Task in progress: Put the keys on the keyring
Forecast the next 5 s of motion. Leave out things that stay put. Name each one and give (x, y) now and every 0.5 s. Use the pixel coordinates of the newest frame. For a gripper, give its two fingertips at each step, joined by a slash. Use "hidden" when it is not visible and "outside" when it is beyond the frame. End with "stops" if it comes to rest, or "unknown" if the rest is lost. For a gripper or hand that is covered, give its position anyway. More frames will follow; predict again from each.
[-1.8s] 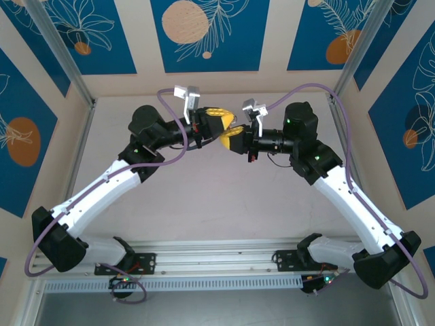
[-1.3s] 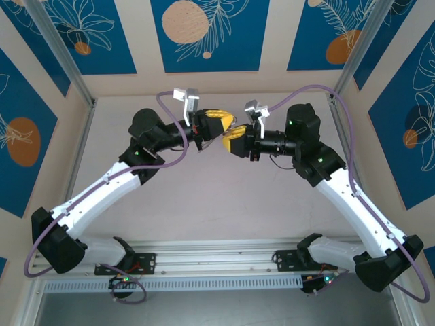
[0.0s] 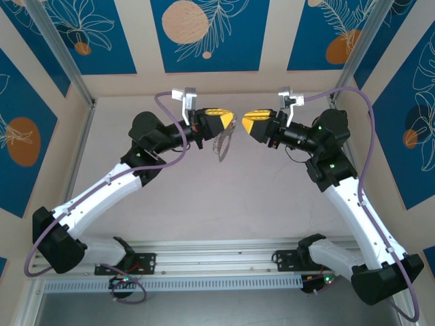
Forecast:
metal keyring holder with rings: (224, 139) (230, 140) (227, 141) (228, 144) (229, 149) (230, 154) (230, 155) (230, 155) (231, 153) (230, 147) (228, 138)
red-headed key: (230, 129) (233, 131) (232, 132) (233, 136) (235, 141) (236, 146) (233, 146) (230, 145) (230, 144) (233, 140) (235, 130)
robot's left gripper: (232, 115)/(232, 115) (232, 116)/(232, 116) (234, 116)/(234, 116) (229, 116)/(235, 128) (222, 116)/(228, 130) (227, 122)/(230, 132) (228, 126)/(229, 136) (229, 127)/(229, 136) (229, 132)/(229, 132) (231, 128)/(231, 128) (232, 117)/(232, 117)
robot's right gripper: (243, 120)/(245, 116) (236, 122)/(237, 118) (236, 118)/(236, 118) (241, 121)/(241, 121) (239, 128)/(239, 128) (238, 136)/(238, 136) (233, 135)/(233, 135) (232, 133)/(232, 133) (230, 131)/(230, 131) (235, 126)/(238, 120) (249, 126)/(255, 121)

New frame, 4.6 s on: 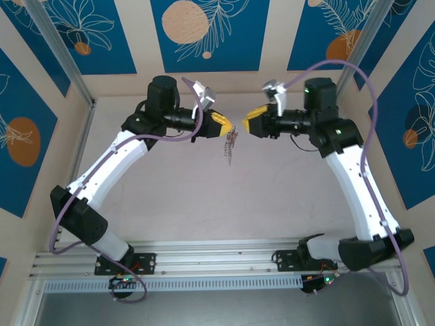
metal keyring holder with rings: (230, 145) (228, 136) (232, 134) (237, 133) (235, 133) (235, 133) (224, 132) (222, 128) (239, 134) (237, 124) (229, 120)
red-headed key: (234, 139) (235, 128) (239, 122) (239, 122) (238, 122) (236, 123) (232, 123) (228, 120) (237, 122) (236, 115) (236, 109)
robot's left gripper: (231, 128)/(231, 128) (233, 114)/(233, 114) (235, 109)/(235, 109) (235, 109)/(235, 109) (235, 109)/(235, 109) (235, 109)/(235, 109) (235, 108)/(235, 108) (234, 106)/(234, 106) (236, 106)/(236, 106) (235, 99)/(235, 99) (235, 94)/(235, 94)
robot's right gripper: (242, 122)/(247, 116) (247, 126)/(253, 121) (242, 121)/(248, 115) (245, 121)/(250, 115) (241, 117)/(245, 112) (240, 115)/(240, 115) (236, 116)/(236, 116) (229, 117)/(229, 117) (253, 123)/(256, 117) (255, 109)/(259, 105) (235, 113)/(239, 108)

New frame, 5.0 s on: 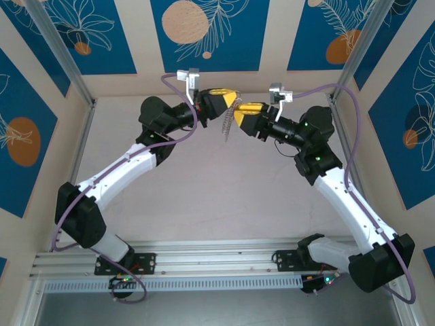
metal keyring holder with rings: (229, 120) (224, 121) (217, 116) (230, 118) (239, 120) stops
robot's left gripper: (235, 94)/(235, 94) (234, 92)/(234, 92) (233, 89)/(233, 89) (235, 91)/(235, 91) (237, 95)/(237, 95) (239, 98)/(239, 98) (239, 98)/(239, 98) (240, 99)/(240, 99) (240, 99)/(240, 99) (240, 101)/(241, 104) (216, 91)/(223, 105)
robot's right gripper: (235, 113)/(239, 108) (233, 110)/(233, 110) (227, 110)/(227, 110) (241, 124)/(245, 118) (252, 101)/(255, 97) (248, 96)/(250, 92) (245, 95)/(246, 93) (244, 95)/(245, 93) (243, 97)/(243, 96) (244, 98)/(244, 98) (240, 94)/(240, 94)

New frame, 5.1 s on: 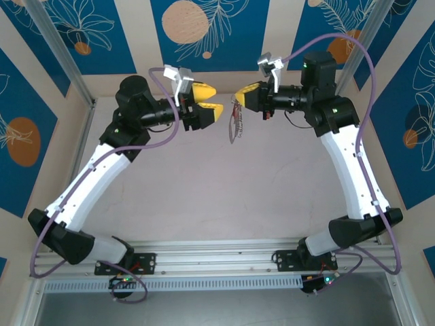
metal keyring holder with rings: (236, 122) (227, 130) (222, 134) (220, 135) (218, 137) (217, 136) (220, 138) (224, 131) (226, 124) (220, 121) (223, 116)
red-headed key: (238, 114) (230, 122) (225, 126) (224, 126) (222, 126) (221, 126) (223, 127) (226, 121) (228, 115) (224, 111) (227, 104)
robot's left gripper: (215, 92)/(222, 106) (217, 105)/(220, 119) (212, 107)/(214, 119) (216, 109)/(216, 119) (218, 108)/(217, 117) (219, 112)/(218, 118) (219, 116)/(219, 116) (223, 109)/(223, 109) (225, 99)/(225, 99) (228, 98)/(228, 98) (225, 90)/(225, 90)
robot's right gripper: (236, 96)/(236, 96) (222, 108)/(222, 108) (225, 111)/(225, 111) (222, 112)/(222, 112) (219, 113)/(219, 113) (218, 112)/(218, 112) (218, 112)/(218, 112) (232, 104)/(235, 99) (235, 116)/(239, 111) (220, 119)/(225, 113) (249, 117)/(255, 112)

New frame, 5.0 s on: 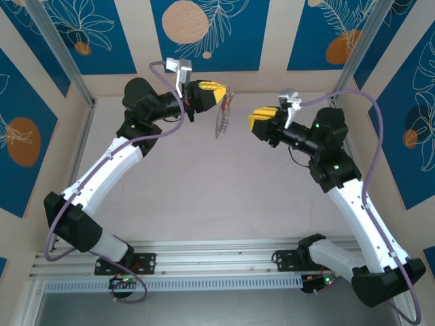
metal keyring holder with rings: (223, 116) (230, 117) (229, 117) (219, 116) (205, 116) (202, 110) (233, 125) (231, 120) (229, 122) (230, 120) (229, 118)
red-headed key: (227, 104) (230, 104) (228, 105) (226, 106) (220, 107) (217, 102) (239, 109) (238, 111) (235, 109) stops
robot's left gripper: (225, 90)/(225, 90) (226, 90)/(226, 90) (227, 90)/(227, 90) (226, 90)/(226, 90) (224, 90)/(224, 90) (222, 85)/(222, 85) (233, 94)/(233, 94) stops
robot's right gripper: (249, 117)/(254, 112) (245, 103)/(250, 96) (232, 100)/(237, 93) (228, 96)/(228, 96) (223, 98)/(223, 98) (217, 95)/(218, 95) (226, 132)/(229, 125) (253, 116)/(255, 112) (249, 99)/(250, 97) (242, 97)/(243, 93) (238, 93)/(239, 91)

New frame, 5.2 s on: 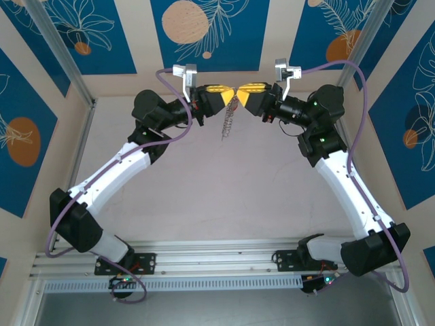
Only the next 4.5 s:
metal keyring holder with rings: (229, 117) (233, 118) (231, 118) (231, 122) (230, 131) (232, 137) (230, 137) (222, 139) (239, 139) (242, 128)
red-headed key: (235, 106) (236, 107) (236, 106) (233, 110) (229, 121) (231, 126) (229, 126) (224, 127) hidden hidden
robot's left gripper: (233, 92)/(233, 92) (234, 93)/(234, 93) (234, 93)/(234, 94) (221, 91)/(226, 103) (220, 103)/(224, 117) (217, 109)/(220, 122) (220, 112)/(222, 123) (222, 110)/(223, 119) (225, 112)/(225, 113) (226, 110)/(226, 110)
robot's right gripper: (237, 93)/(238, 90) (236, 92)/(237, 90) (237, 92)/(237, 92) (239, 91)/(239, 91) (224, 110)/(224, 110) (227, 112)/(227, 112) (225, 113)/(225, 113) (224, 114)/(224, 114) (224, 110)/(224, 110) (237, 109)/(241, 104)

